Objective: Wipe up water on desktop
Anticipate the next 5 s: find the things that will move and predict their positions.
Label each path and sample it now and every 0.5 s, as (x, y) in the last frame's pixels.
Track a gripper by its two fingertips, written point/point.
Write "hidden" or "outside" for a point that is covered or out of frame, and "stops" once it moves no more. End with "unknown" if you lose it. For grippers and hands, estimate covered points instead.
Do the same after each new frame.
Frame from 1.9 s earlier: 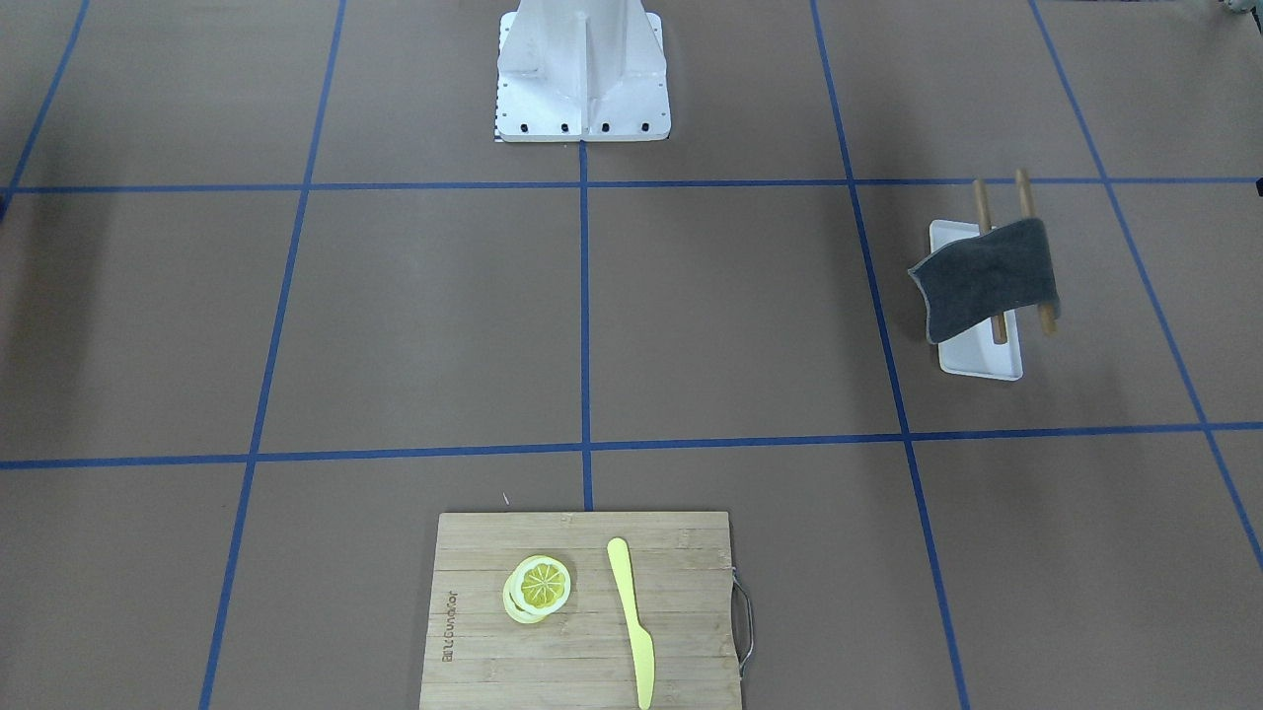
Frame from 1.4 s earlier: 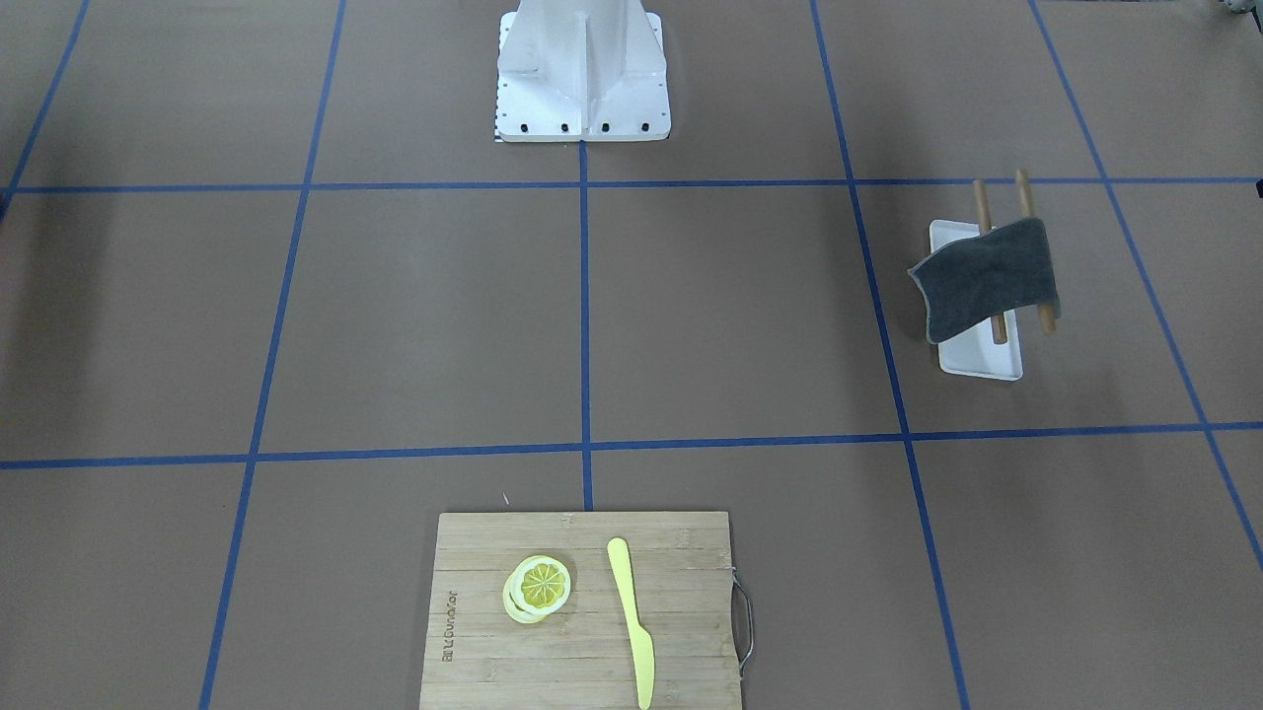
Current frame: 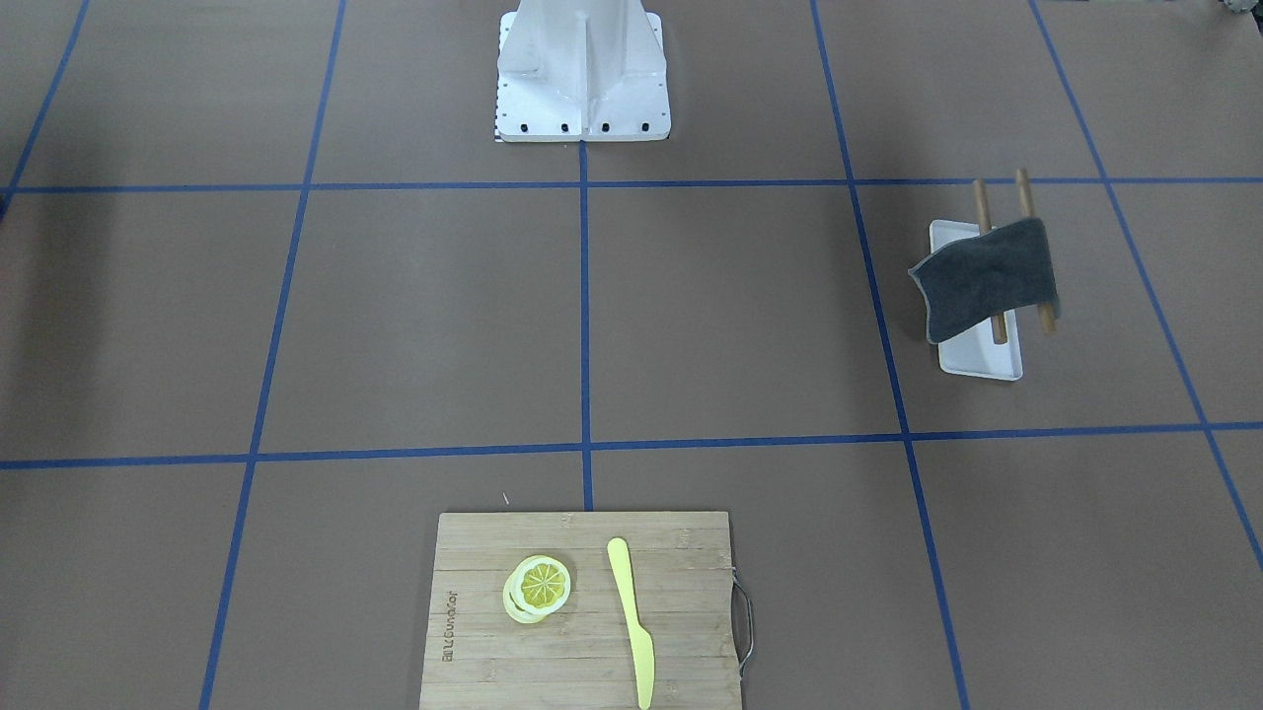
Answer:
dark gray cloth: (985, 278) (985, 278) (985, 278) (984, 278) (981, 278) (979, 278) (981, 278) (984, 278) (957, 288) (922, 301) (870, 307)
robot's left gripper: outside outside (1216, 282)/(1146, 262) (1111, 283)/(1052, 262) (1060, 285)/(1020, 271) (1042, 284)/(1030, 280) (1040, 284)/(1035, 283) (1043, 280)/(1041, 279) (1039, 279)/(1037, 278) (997, 289)/(996, 289) (931, 284)/(931, 285)
robot's right gripper: outside outside outside outside outside outside outside outside outside outside (210, 273)/(124, 341)

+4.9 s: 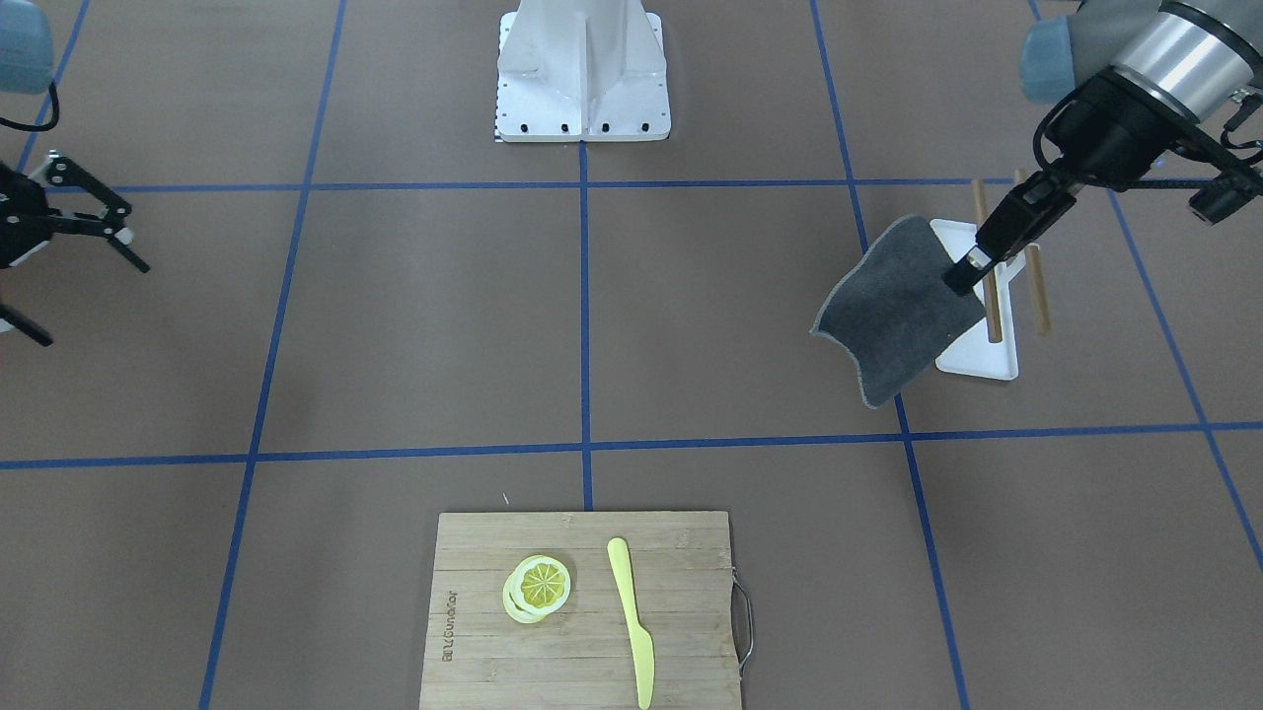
dark gray cloth: (896, 310) (802, 300) (727, 290) (689, 278) (649, 243) (608, 197) (606, 200) (603, 202) (570, 228) (506, 276) (442, 325)
robot's left gripper: (954, 286)/(954, 286) (849, 283)/(848, 283) (778, 267)/(778, 267) (739, 261)/(738, 261) (683, 218)/(682, 218) (652, 176)/(651, 175) (649, 173)/(648, 173) (652, 176)/(651, 176) (697, 202)/(676, 195) (817, 255)/(767, 237) (964, 292)/(898, 273)
robot's right gripper: (142, 272)/(50, 339) (378, 280)/(303, 342) (504, 257)/(440, 310) (570, 228)/(515, 273) (589, 217)/(535, 259) (588, 219)/(536, 260) (572, 244)/(556, 256) (556, 256)/(555, 257) (533, 273)/(531, 274) (487, 301)/(484, 302) (407, 347)/(404, 348)

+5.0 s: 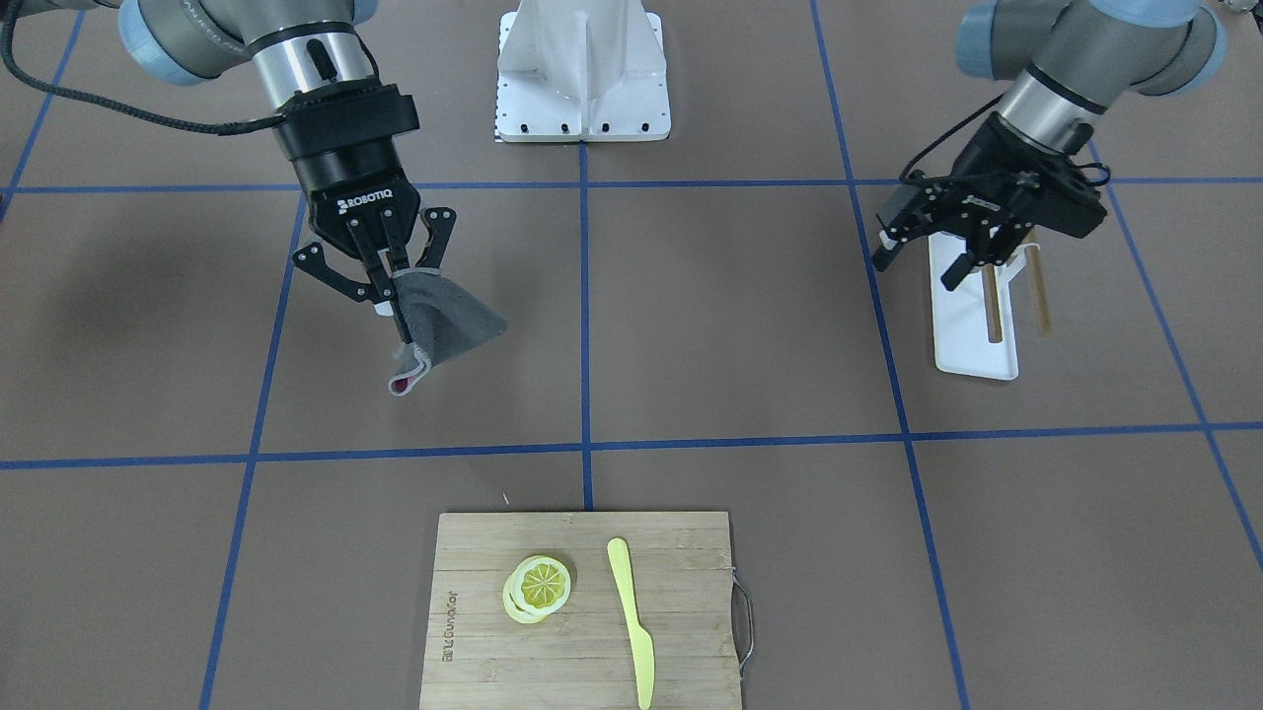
dark gray cloth: (442, 325) (379, 372) (304, 392) (220, 394) (150, 397) (188, 401) (225, 405) (267, 405) (384, 350) (313, 331) (231, 313)
robot's left gripper: (964, 292)/(898, 273) (1134, 293)/(1055, 277) outside/(1194, 252) outside outside stops
robot's right gripper: (407, 347)/(404, 348) (335, 392)/(332, 393) (266, 433)/(262, 434) (180, 431)/(176, 431) (68, 383)/(66, 383) outside (165, 392)/(162, 393) (386, 354)/(384, 354) (370, 313)/(368, 313) (211, 268)/(209, 268) (58, 251)/(56, 251)

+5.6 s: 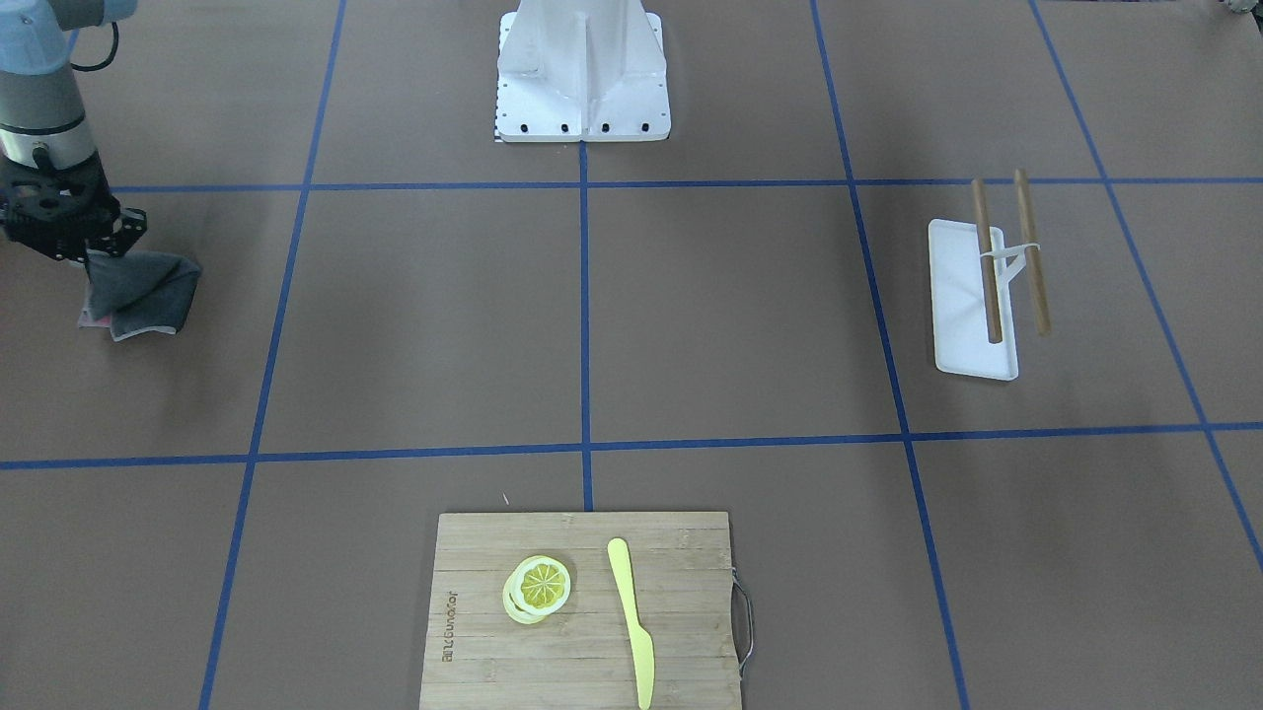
dark gray cloth: (140, 294) (233, 279) (326, 264) (419, 249) (351, 250) (272, 251) (194, 252) (290, 249) (407, 244) (315, 256) (118, 277)
robot's right gripper: (103, 280)/(101, 280) (321, 276)/(319, 277) (446, 231)/(444, 232) (360, 232)/(359, 233) (201, 216)/(199, 216) (69, 216)/(66, 215) (142, 244)/(139, 244) (359, 235)/(357, 235) (441, 210)/(438, 210) (311, 222)/(309, 223) (9, 225)/(6, 226)

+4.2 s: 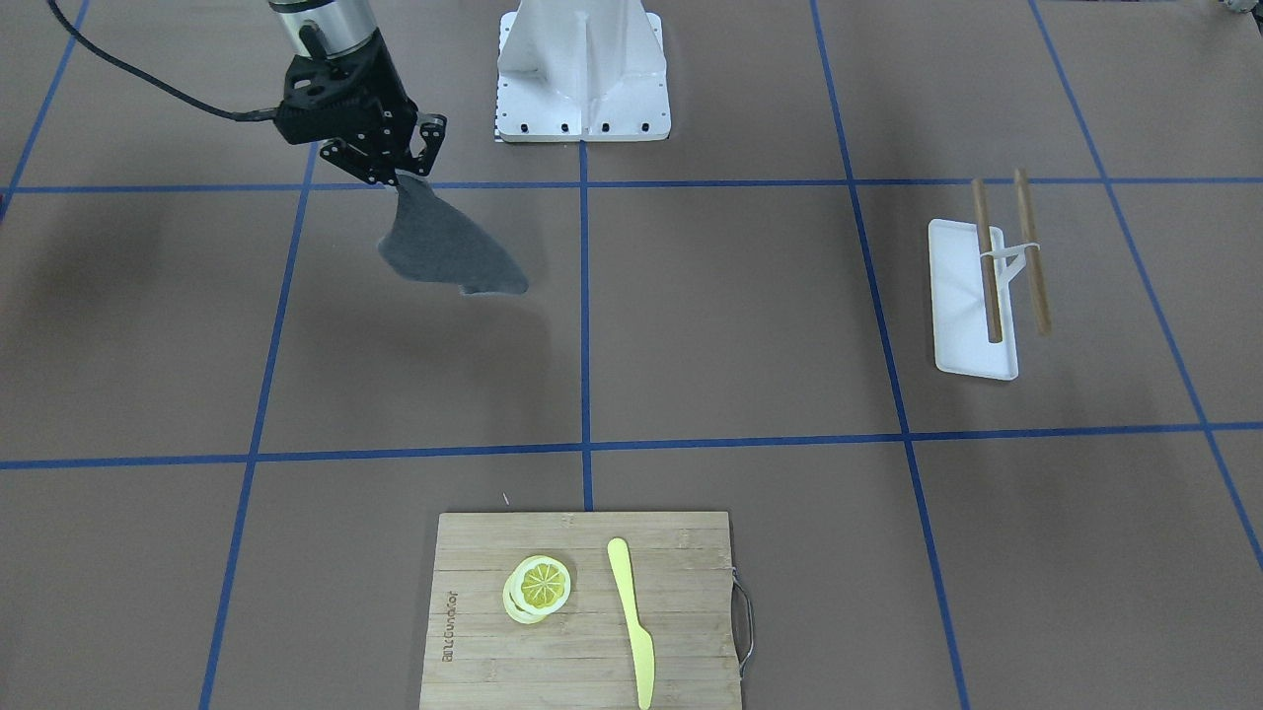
dark gray cloth: (446, 243) (249, 263) (52, 283) hidden hidden hidden hidden hidden hidden hidden hidden
robot's right gripper: (419, 209)/(416, 209) (225, 229)/(223, 230) outside outside outside outside outside outside outside outside outside

